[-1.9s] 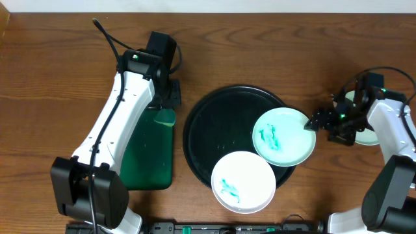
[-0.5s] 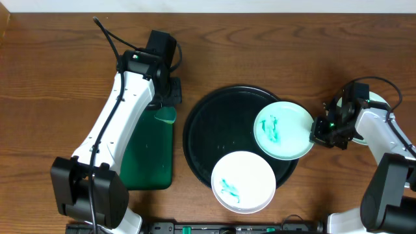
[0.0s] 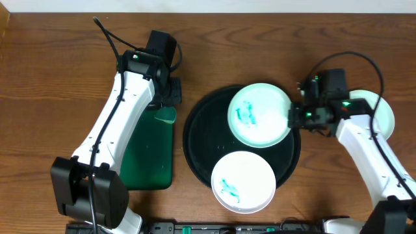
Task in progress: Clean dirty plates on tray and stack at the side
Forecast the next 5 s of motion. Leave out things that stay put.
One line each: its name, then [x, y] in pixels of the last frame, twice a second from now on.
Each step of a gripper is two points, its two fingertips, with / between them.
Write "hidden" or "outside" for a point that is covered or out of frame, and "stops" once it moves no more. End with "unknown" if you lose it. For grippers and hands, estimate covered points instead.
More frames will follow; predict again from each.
green and yellow sponge: [166, 114] [188, 117] [223, 129] [245, 136] [223, 128] [229, 131] [243, 133] [232, 125] [216, 122] [210, 122] [214, 114]
mint green plate: [259, 115] [242, 119] [242, 120] [241, 121] [240, 120] [237, 121] [238, 121] [236, 121] [230, 120] [229, 120] [230, 114]
white plate: [243, 182] [243, 182] [245, 182] [246, 182] [243, 182] [237, 183] [237, 183] [238, 183] [242, 181] [243, 181] [230, 174]
round black tray: [242, 140] [242, 140] [242, 140] [242, 140] [240, 140] [236, 140] [237, 140] [236, 140] [233, 139] [233, 139] [230, 134]
robot's left gripper: [166, 99]/[168, 99] [191, 101]/[193, 102] [238, 119]/[240, 119] [253, 130]/[255, 130] [215, 118]/[217, 118] [227, 121]/[229, 121] [254, 130]/[256, 130] [225, 110]/[227, 109] [207, 114]/[209, 114] [206, 113]/[208, 113] [211, 96]/[212, 97]
robot's right gripper: [290, 117]/[290, 117] [270, 121]/[270, 121] [268, 121]/[268, 121] [267, 121]/[267, 121] [265, 122]/[265, 122] [262, 123]/[262, 123] [264, 124]/[264, 124] [263, 124]/[263, 124] [258, 123]/[258, 123] stops

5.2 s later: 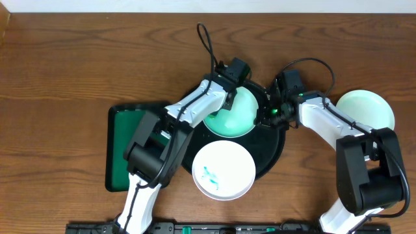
green and yellow sponge: [216, 110] [223, 116] [229, 122] [226, 117] [216, 114] [221, 121] [221, 123] [191, 124] [177, 127] stops
mint green plate: [230, 111] [231, 112] [232, 114] [232, 113] [232, 113] [231, 113] [232, 115] [233, 118] [237, 116] [249, 118] [275, 119]
white plate: [224, 170] [229, 172] [235, 174] [235, 174] [238, 174] stops
robot's left gripper: [212, 96]/[213, 96] [205, 108]/[207, 109] [237, 113]/[238, 113] [234, 111]/[235, 111] [211, 106]/[213, 105] [230, 116]/[232, 116] [231, 116]/[232, 116] [184, 114]/[186, 115] [177, 114]/[179, 114] stops
robot's right gripper: [256, 123]/[256, 123] [256, 121]/[256, 121] [258, 125]/[258, 125] [258, 125]/[258, 125] [259, 123]/[259, 123] [259, 124]/[259, 124] [259, 124]/[259, 124] [260, 122]/[260, 122] [268, 105]/[268, 105] [271, 109]/[271, 109] [287, 102]/[287, 102]

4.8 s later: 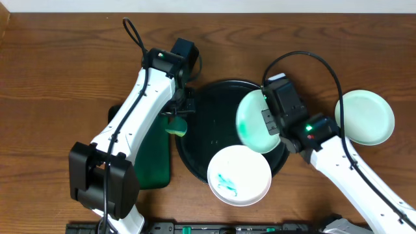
mint green plate: [260, 122] [296, 116] [305, 115] [303, 117] [302, 119] [302, 119] [302, 119] [302, 119] [301, 117] [300, 115] [294, 109]
robot's right gripper: [281, 106]/[281, 106] [289, 97]/[289, 97] [283, 108]/[288, 108] [317, 120]/[346, 139] [316, 124]/[321, 127] [298, 116]/[320, 123] [315, 145]/[335, 168] [318, 141]/[332, 164] [316, 136]/[328, 157] [315, 133]/[318, 139] [313, 129]/[313, 129]

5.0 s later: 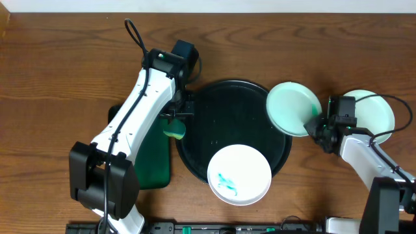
mint green plate: [294, 109] [272, 110] [270, 103] [269, 98] [275, 103] [277, 103] [276, 103] [275, 104] [274, 117] [309, 120] [352, 122]
robot's right gripper: [313, 129]/[313, 129] [300, 117]/[300, 117] [290, 106]/[290, 106] [297, 91]/[297, 91] [282, 91]/[282, 91] [282, 91]/[282, 91] [282, 91]/[282, 91] [283, 93]/[283, 93] [299, 114]/[299, 114] [343, 123]/[343, 123] [379, 139]/[379, 139]

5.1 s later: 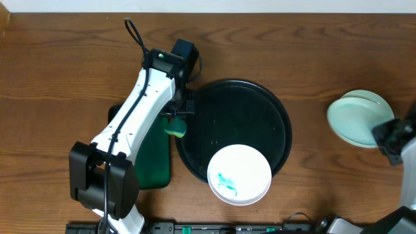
robot's right gripper: [386, 144]/[386, 144] [406, 148]/[406, 148] [383, 138]/[383, 138] [386, 147]/[386, 147] [382, 146]/[383, 150] [371, 124]/[387, 152] [366, 113]/[385, 140] [345, 99]/[370, 119] [284, 122]/[316, 131] [261, 144]/[294, 148] [251, 158]/[277, 155]

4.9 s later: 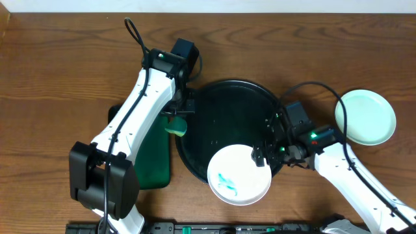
green and yellow sponge: [176, 125] [176, 125] [176, 125] [176, 125] [176, 125] [187, 125] [209, 126] [234, 129] [240, 131] [234, 135] [222, 133]
white plate: [239, 175] [238, 175] [234, 175] [229, 175] [233, 155] [237, 139] [236, 134] [236, 127] stops
robot's left gripper: [178, 112]/[180, 112] [178, 112]/[180, 113] [178, 112]/[180, 112] [178, 112]/[180, 112] [177, 113]/[179, 113] [185, 113]/[187, 113] [226, 118]/[228, 118] [240, 124]/[241, 124] [244, 127]/[246, 127] [220, 127]/[222, 127] [226, 125]/[228, 125]
robot's right gripper: [252, 156]/[280, 153] [246, 163]/[266, 160] [250, 164]/[260, 163] [252, 169]/[252, 169] [261, 151]/[261, 151] [267, 139]/[267, 139] [263, 134]/[263, 134] [264, 132]/[264, 132] [264, 133]/[264, 133] stops

